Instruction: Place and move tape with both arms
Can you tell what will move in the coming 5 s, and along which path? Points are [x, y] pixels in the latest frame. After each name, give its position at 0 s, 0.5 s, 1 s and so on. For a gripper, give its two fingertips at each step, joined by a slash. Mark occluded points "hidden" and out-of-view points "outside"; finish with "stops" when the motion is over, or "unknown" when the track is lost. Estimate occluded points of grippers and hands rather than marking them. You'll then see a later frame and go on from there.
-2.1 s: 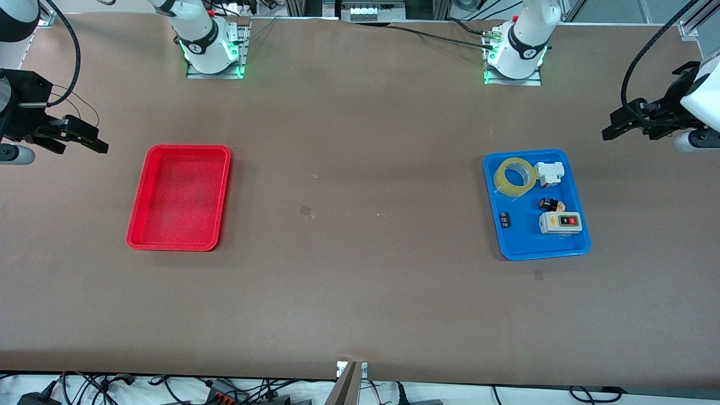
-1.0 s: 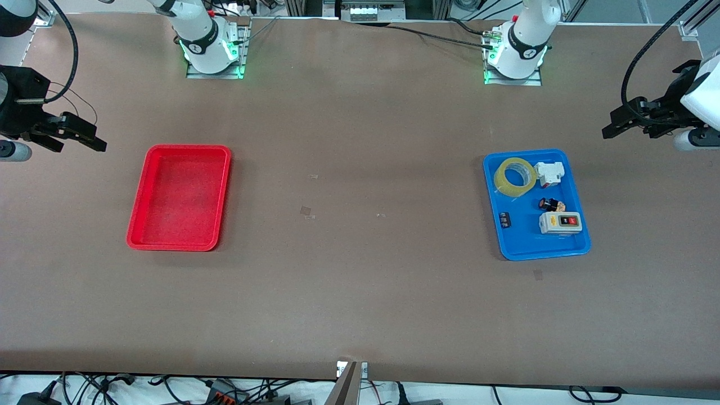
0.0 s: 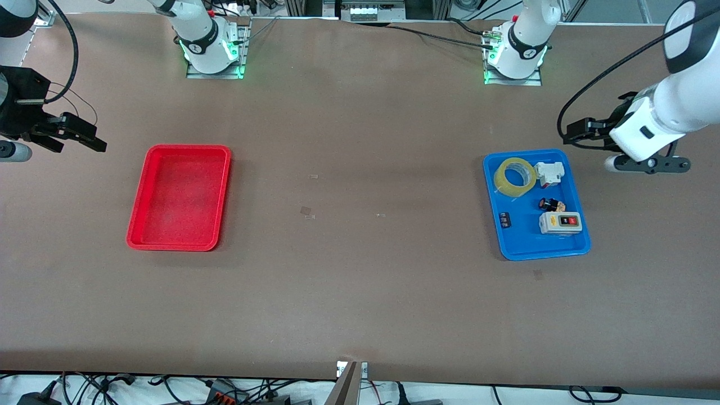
yellow tape roll: [514, 177] [514, 177] [514, 177] [514, 177] [514, 177] [517, 177] [520, 177] [429, 173] [375, 182] [352, 192] [352, 195]
robot's left gripper: [569, 139]/[610, 140] [545, 156]/[580, 158] [525, 164]/[556, 165] [515, 173]/[544, 174] [514, 174]/[541, 174] [526, 177]/[533, 177] [542, 175]/[549, 175] [438, 169]/[444, 167] [366, 176]/[372, 173] [360, 189]/[373, 182] [394, 191]/[422, 172]

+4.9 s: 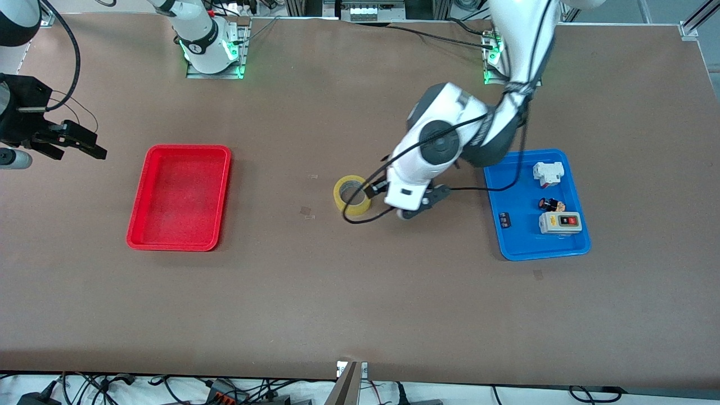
yellow tape roll: [352, 195] [352, 195] [352, 195] [352, 195] [352, 195] [352, 195] [352, 195] [352, 199] [290, 219] [184, 213] [175, 198]
robot's left gripper: [373, 191]/[401, 175] [462, 195]/[490, 172] [541, 183]/[574, 166] [609, 147]/[650, 144] [638, 147]/[688, 151] [637, 133]/[685, 137] [619, 125]/[668, 131] stops
robot's right gripper: [56, 151]/[99, 152] [95, 163]/[136, 161] [198, 188]/[232, 177] [277, 190]/[309, 182] [311, 193]/[342, 191] [316, 193]/[345, 191] [321, 196]/[349, 194] [333, 197]/[340, 197] [263, 217]/[271, 218] [163, 209]/[170, 210] [154, 196]/[161, 196]

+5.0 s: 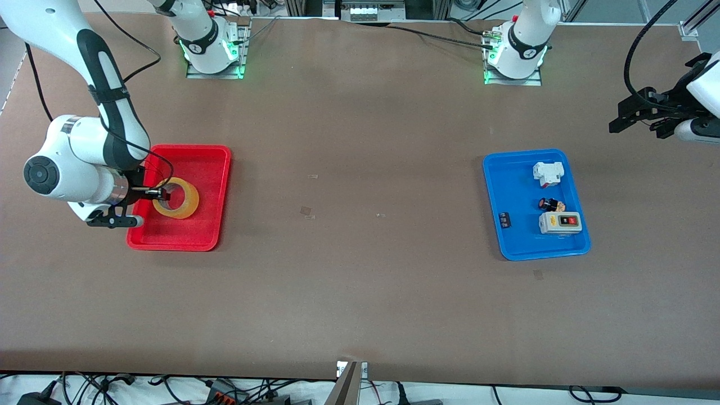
robot's right gripper: [154, 196]/[161, 196] [161, 195]/[170, 195] [125, 188]/[158, 188] [56, 174]/[99, 174] [46, 179]/[90, 180] [41, 181]/[85, 182] [41, 180]/[86, 181] [59, 153]/[102, 153] [62, 142]/[104, 141] stops

